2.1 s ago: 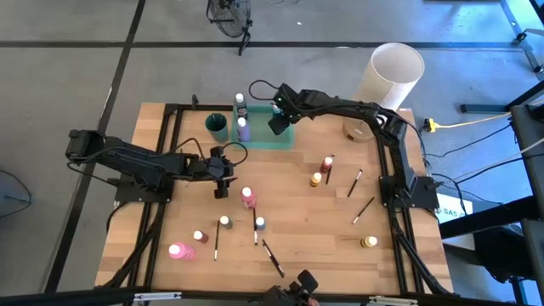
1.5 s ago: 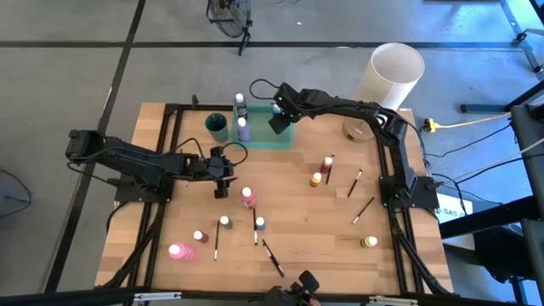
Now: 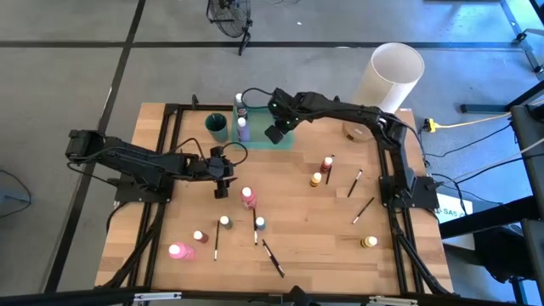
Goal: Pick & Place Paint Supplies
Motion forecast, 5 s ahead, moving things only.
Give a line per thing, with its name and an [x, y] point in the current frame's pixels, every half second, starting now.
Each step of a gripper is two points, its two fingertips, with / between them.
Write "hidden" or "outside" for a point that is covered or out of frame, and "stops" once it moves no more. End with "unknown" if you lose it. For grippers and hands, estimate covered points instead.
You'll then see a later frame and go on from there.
robot's right gripper: [279, 128]/[279, 128] [278, 130]/[278, 130] [281, 123]/[281, 123] [281, 121]/[281, 121] [282, 123]/[282, 123] [283, 122]/[283, 122] [281, 124]/[281, 124] [283, 135]/[283, 135] [316, 154]/[316, 154] [343, 186]/[343, 186] [364, 201]/[364, 201]

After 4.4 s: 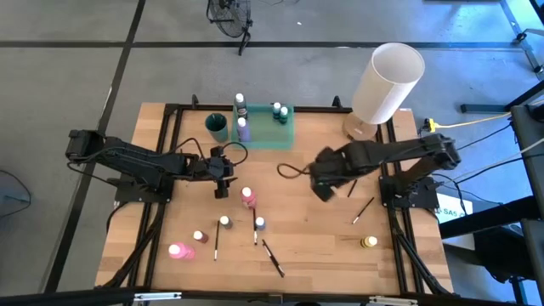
robot's right gripper: [334, 178]/[334, 178] [362, 196]/[362, 196] [358, 210]/[358, 209] [358, 214]/[360, 210] [348, 216]/[349, 210] [354, 217]/[353, 208] [358, 220]/[355, 211] [355, 227]/[352, 219] stops

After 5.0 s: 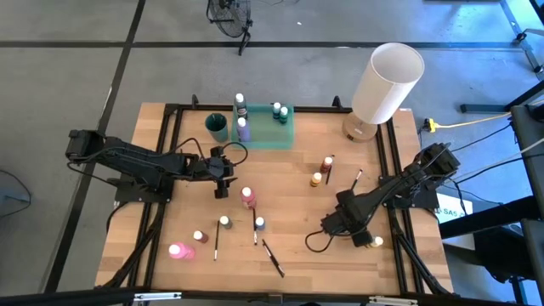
robot's right gripper: [355, 225]/[352, 217] [357, 216]/[353, 208] [366, 217]/[360, 210] [363, 218]/[358, 211] [357, 214]/[352, 207] [357, 220]/[352, 213] [360, 222]/[355, 216] stops

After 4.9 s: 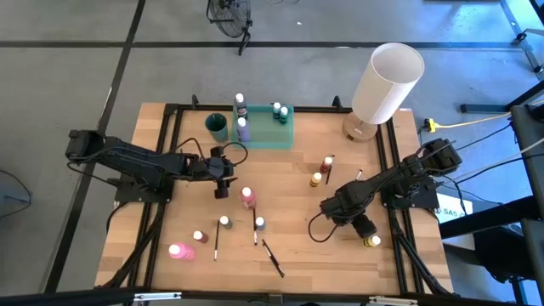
robot's right gripper: [358, 225]/[353, 218] [357, 225]/[353, 218] [358, 223]/[353, 216] [358, 224]/[353, 217] [358, 224]/[353, 217] [357, 221]/[353, 216] [356, 219]/[353, 216] [354, 218]/[353, 216] stops

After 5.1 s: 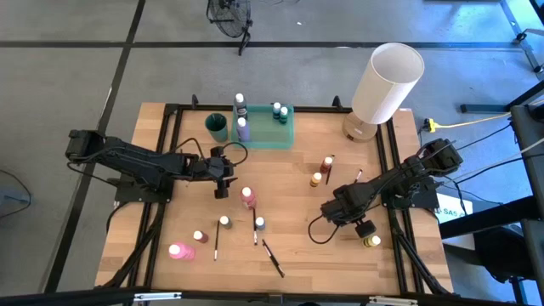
robot's right gripper: [353, 215]/[353, 215] [352, 219]/[352, 219] [352, 219]/[352, 219] [351, 214]/[351, 214] [339, 215]/[339, 215] [335, 217]/[335, 217] stops

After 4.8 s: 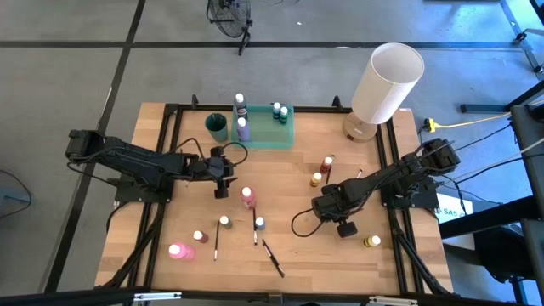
robot's right gripper: [334, 217]/[334, 216] [333, 216]/[333, 216] [333, 216]/[333, 216] [334, 217]/[334, 217] [336, 219]/[336, 219] [336, 219]/[336, 219] [334, 219]/[334, 219] [332, 219]/[331, 217] [329, 220]/[329, 218] [324, 222]/[323, 218] [325, 219]/[325, 219]

